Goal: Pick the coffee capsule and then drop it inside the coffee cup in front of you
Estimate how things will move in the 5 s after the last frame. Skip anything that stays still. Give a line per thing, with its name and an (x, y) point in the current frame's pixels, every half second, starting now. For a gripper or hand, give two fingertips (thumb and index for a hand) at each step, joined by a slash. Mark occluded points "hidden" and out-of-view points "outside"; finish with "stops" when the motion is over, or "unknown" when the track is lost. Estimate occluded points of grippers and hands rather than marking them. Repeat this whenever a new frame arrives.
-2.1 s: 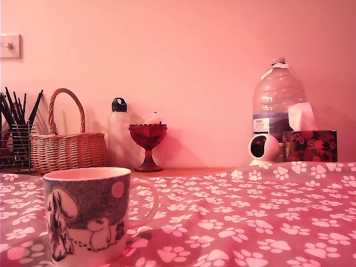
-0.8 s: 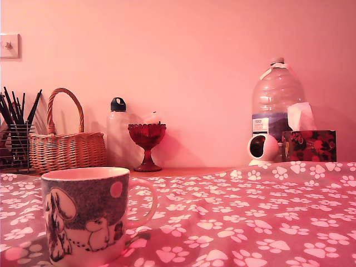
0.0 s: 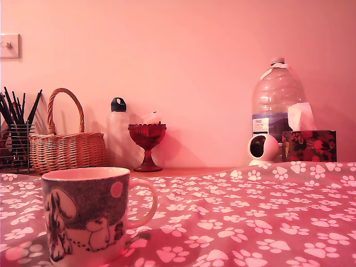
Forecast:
gripper: outside outside/(13, 144) (0, 140)/(19, 136) (18, 154)/(32, 150) (28, 172)/(39, 177) (46, 178)/(58, 182) (57, 187)/(69, 191) (71, 191)/(82, 196) (85, 199)/(97, 205) (97, 200)/(110, 206) (97, 203)/(109, 208)

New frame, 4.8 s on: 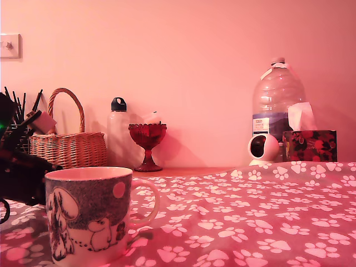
dark coffee capsule: hidden hidden hidden hidden hidden (85, 154) (78, 153) (75, 139) (68, 121) (67, 111) (74, 103)
gripper: (97, 202)/(109, 208) (100, 204)/(105, 207) (100, 204)/(105, 207) (100, 204)/(106, 206) (94, 203)/(100, 204) (87, 177)/(93, 176) (78, 163)/(85, 159) (71, 148)/(78, 145) (65, 138)/(73, 134) (55, 116)/(63, 111) (71, 112)/(80, 106)

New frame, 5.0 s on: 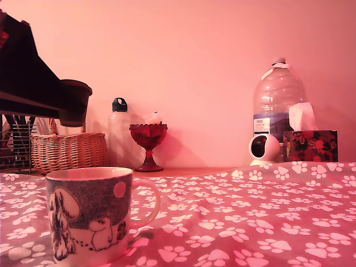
dark coffee capsule: (74, 103) (77, 120) (86, 150) (89, 150) (90, 148) (82, 154) hidden hidden hidden hidden hidden
gripper: (71, 112)/(80, 106) (74, 134)/(84, 129) (81, 158)/(91, 155) (84, 157)/(95, 154) (84, 157)/(95, 154) (75, 165)/(86, 162) (69, 163)/(95, 156) (76, 150)/(100, 142) (80, 117)/(84, 116) (49, 96)/(49, 96) (9, 119)/(9, 119)

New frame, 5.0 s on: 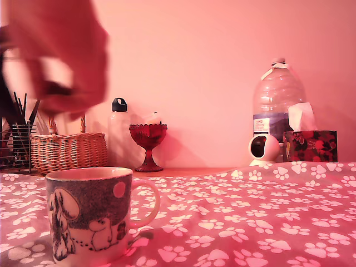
human hand: (47, 106)/(41, 95) (74, 158)/(68, 151) outside outside outside outside outside outside outside outside outside
gripper: (9, 119)/(9, 119) outside outside (1, 110)/(1, 110) (30, 73)/(30, 73) (41, 63)/(41, 63) (26, 97)/(27, 97) (24, 102)/(28, 101) (37, 134)/(58, 133) (56, 157)/(76, 157) (57, 178)/(75, 178)

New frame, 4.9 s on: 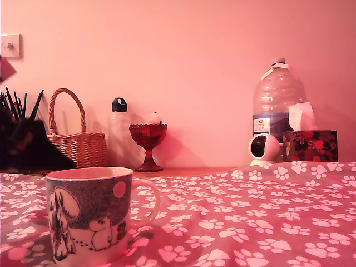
gripper: (55, 170)/(74, 169) (57, 196)/(76, 196) (59, 189)/(77, 190) (62, 187)/(81, 189) (72, 188)/(91, 190) (81, 192)/(100, 194) (80, 198)/(100, 200) (85, 198)/(99, 199) (89, 197)/(97, 197) (88, 184)/(95, 183) (78, 164)/(85, 163)

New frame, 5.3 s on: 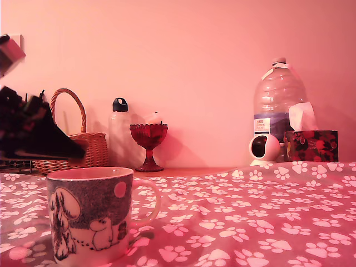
brown coffee capsule: (77, 152) (79, 135) (85, 137) (91, 142) (86, 152) (85, 154) (85, 154) hidden hidden hidden hidden
gripper: (74, 156)/(81, 154) (75, 139)/(83, 136) (82, 133)/(90, 130) (87, 145)/(94, 143) (81, 155)/(88, 153) (80, 157)/(88, 155) (79, 157)/(87, 154) (73, 158)/(96, 150) (73, 155)/(97, 146) (65, 106)/(72, 103) (31, 117)/(31, 117)

